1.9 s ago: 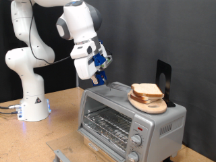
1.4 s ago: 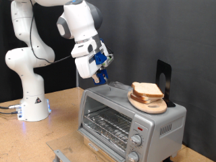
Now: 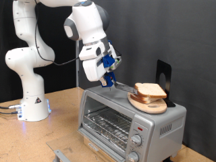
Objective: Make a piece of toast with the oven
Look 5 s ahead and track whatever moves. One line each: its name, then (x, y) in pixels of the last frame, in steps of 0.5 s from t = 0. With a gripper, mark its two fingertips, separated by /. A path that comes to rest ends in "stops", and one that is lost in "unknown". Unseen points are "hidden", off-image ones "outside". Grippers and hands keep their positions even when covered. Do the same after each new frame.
slice of white bread: (150, 90) (151, 90) (152, 90) (153, 91) (154, 90) (149, 84) (143, 78) (132, 76) (112, 77) (96, 78) (89, 89)
spatula with blue grip block: (114, 82) (119, 83) (125, 82) (130, 84) (133, 84) (129, 80) (123, 74) (112, 72) (92, 74) (77, 75) (70, 84)
gripper: (106, 84)/(110, 79) (110, 85)/(114, 80) (117, 84)/(121, 79) (122, 86)/(126, 81) (126, 87)/(129, 83) (123, 81)/(126, 77) (114, 74)/(117, 70) (105, 76)/(109, 72) (84, 77)/(89, 73) (66, 79)/(72, 74) (63, 86)/(68, 81)

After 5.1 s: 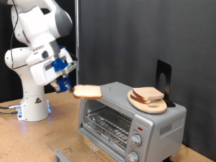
slice of white bread: (87, 92) (72, 120) (73, 126) (83, 123) (94, 121) (104, 118) (109, 116) stops
spatula with blue grip block: (69, 86) (54, 112) (55, 117) (64, 115) (74, 113) (83, 111) (88, 110) (84, 110) (80, 108) (79, 107) (74, 106)
gripper: (59, 90)/(66, 86) (46, 113)/(54, 108) (46, 119)/(53, 114) (55, 116)/(60, 110) (65, 115)/(67, 109) (76, 113)/(76, 107) (80, 111)/(81, 106) (78, 111)/(78, 106) (72, 110)/(73, 104) (72, 108)/(74, 103) (71, 108)/(73, 102)

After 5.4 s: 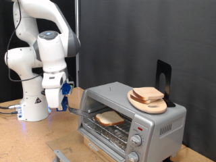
spatula with blue grip block: (69, 107) (66, 103) (64, 91) (68, 81) (84, 75) (100, 74) (111, 78) (115, 82) (115, 84) stops
gripper: (61, 108)/(63, 103) (59, 106)/(62, 101) (55, 93)/(58, 87) (56, 86)/(60, 81) (75, 79)/(77, 74) (94, 78)/(95, 74) (108, 81)/(107, 77) (110, 87)/(109, 83) (110, 90)/(110, 83) (113, 89)/(112, 83) (113, 83)/(112, 77)

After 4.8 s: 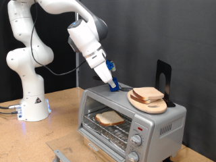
gripper: (114, 86)/(112, 80) (111, 77)/(111, 70) (102, 81)/(101, 73) (80, 90)/(82, 80) (72, 92)/(75, 82) (57, 81)/(62, 71) (51, 79)/(60, 68) (38, 83)/(52, 70) (36, 79)/(41, 60) (34, 83)/(40, 61) (21, 98)/(29, 77)

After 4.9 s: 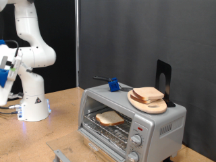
glass oven door with grey handle: (83, 153) (83, 153) (83, 153) (83, 153) (83, 153) (83, 153) (83, 152) (83, 152) (84, 146) (89, 135) (98, 126)
gripper: (23, 95)/(31, 74) (20, 100)/(28, 79) (14, 117)/(25, 97) (19, 133)/(30, 115) (29, 140)/(39, 122) (37, 142)/(48, 126) (43, 145)/(54, 129) (49, 144)/(60, 128) (56, 135)/(64, 117) (65, 118)/(70, 99) (77, 103)/(80, 84)

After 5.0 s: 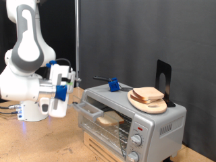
glass oven door with grey handle: (98, 126) (106, 123) stops
gripper: (77, 103)/(80, 84) (75, 94)/(79, 75) (54, 97)/(59, 77) (50, 94)/(55, 74) (48, 104)/(54, 83) (50, 101)/(54, 79) (59, 117)/(65, 94) (65, 122)/(70, 98) (81, 139)/(86, 114) (85, 128)/(87, 104) (95, 141)/(98, 115)

